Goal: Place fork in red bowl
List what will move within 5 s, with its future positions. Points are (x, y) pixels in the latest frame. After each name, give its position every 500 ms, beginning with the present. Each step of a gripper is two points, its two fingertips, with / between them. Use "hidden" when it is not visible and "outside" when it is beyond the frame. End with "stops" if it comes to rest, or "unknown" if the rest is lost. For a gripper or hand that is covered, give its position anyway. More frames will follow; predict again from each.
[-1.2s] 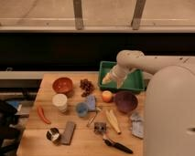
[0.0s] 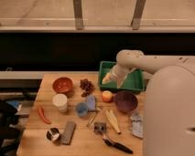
robot's right gripper: (105, 82)/(120, 87) (100, 87)/(116, 89) (100, 95)/(116, 98) (102, 99)/(117, 104) (101, 102)/(116, 106) (98, 102)/(114, 106) (99, 102)/(114, 106) (99, 104)/(114, 108) (99, 104)/(114, 108) (102, 106)/(111, 107) (106, 106)/(107, 106)

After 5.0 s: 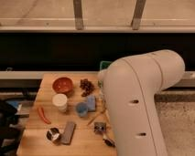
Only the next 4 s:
metal fork: (96, 117) (97, 116) (97, 107) (96, 88) (85, 76) (74, 75) (70, 78) (66, 83) (62, 87)
red bowl: (63, 86) (63, 86) (63, 86) (63, 86) (63, 86) (63, 86) (63, 86) (63, 86) (58, 89)
robot's right gripper: (106, 106)/(107, 106) (107, 103)/(108, 104) (108, 94)/(109, 94) (108, 76)/(109, 76) (94, 62)/(95, 62) (82, 63)/(83, 63) (78, 68)/(79, 69) (72, 74)/(77, 75) (63, 76)/(78, 78)

